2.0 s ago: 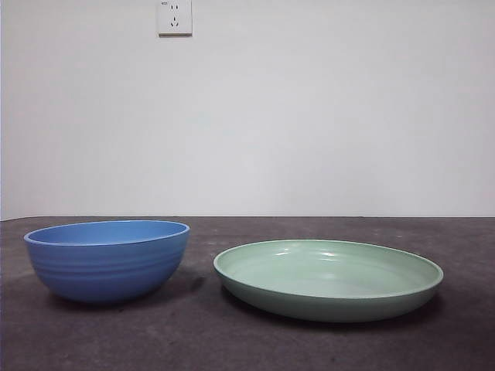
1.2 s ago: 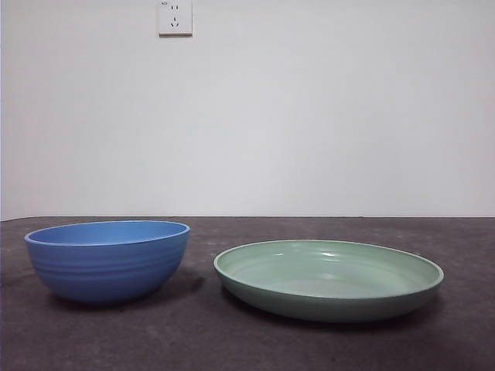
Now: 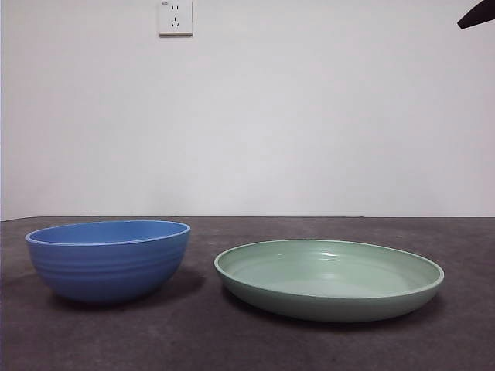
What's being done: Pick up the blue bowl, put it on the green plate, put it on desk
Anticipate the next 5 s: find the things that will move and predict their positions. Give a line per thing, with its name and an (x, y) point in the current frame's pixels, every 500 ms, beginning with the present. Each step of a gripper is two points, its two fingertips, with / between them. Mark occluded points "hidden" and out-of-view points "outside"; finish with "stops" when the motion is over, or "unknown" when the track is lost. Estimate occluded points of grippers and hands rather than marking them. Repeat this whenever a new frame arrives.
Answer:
blue bowl: (107, 261) (107, 261) (107, 261) (107, 261) (107, 261) (107, 261) (105, 259) (119, 223) (156, 154) (211, 140) (302, 201)
left gripper: outside (61, 20)/(58, 24) (44, 39)/(0, 79) (80, 79)/(3, 135) (90, 179)/(10, 225) (93, 224)/(20, 263) (74, 243)/(33, 262) (69, 218)/(52, 221) (104, 159)/(93, 162) (156, 146)/(147, 150) (244, 194)/(233, 197)
right gripper: (458, 24)/(462, 28) (471, 39)/(474, 44) (472, 40)/(475, 45) (475, 45)/(479, 50) (478, 49)/(482, 53) (477, 49)/(482, 53) (477, 49)/(482, 53) (477, 49)/(482, 53) outside outside outside

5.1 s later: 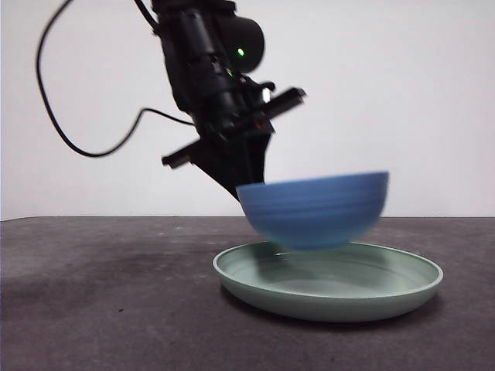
blue bowl: (313, 210) (318, 236) (318, 250) stops
left gripper: (255, 201)/(244, 203) (261, 221)/(249, 222) (283, 221)/(238, 230) (276, 164)/(204, 185) outside outside outside outside outside outside outside
right gripper: outside outside outside outside outside outside outside (442, 165)/(493, 185) (398, 252)/(478, 274) (398, 276)/(441, 282) (405, 280)/(430, 274)

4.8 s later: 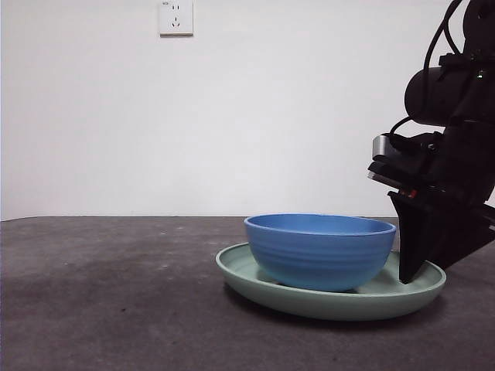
blue bowl: (320, 252) (316, 252) (262, 215) (202, 207) (180, 238) (195, 255) (214, 255) (226, 256) stops
green plate: (331, 279) (328, 279) (270, 242) (208, 235) (185, 266) (204, 282) (225, 282) (237, 283) stops
right gripper: (405, 282)/(430, 277) (404, 274)/(429, 267) (352, 237)/(373, 231) (299, 228)/(318, 224) (280, 258)/(298, 254) (301, 269)/(344, 273) (363, 145)/(430, 164) outside outside outside outside

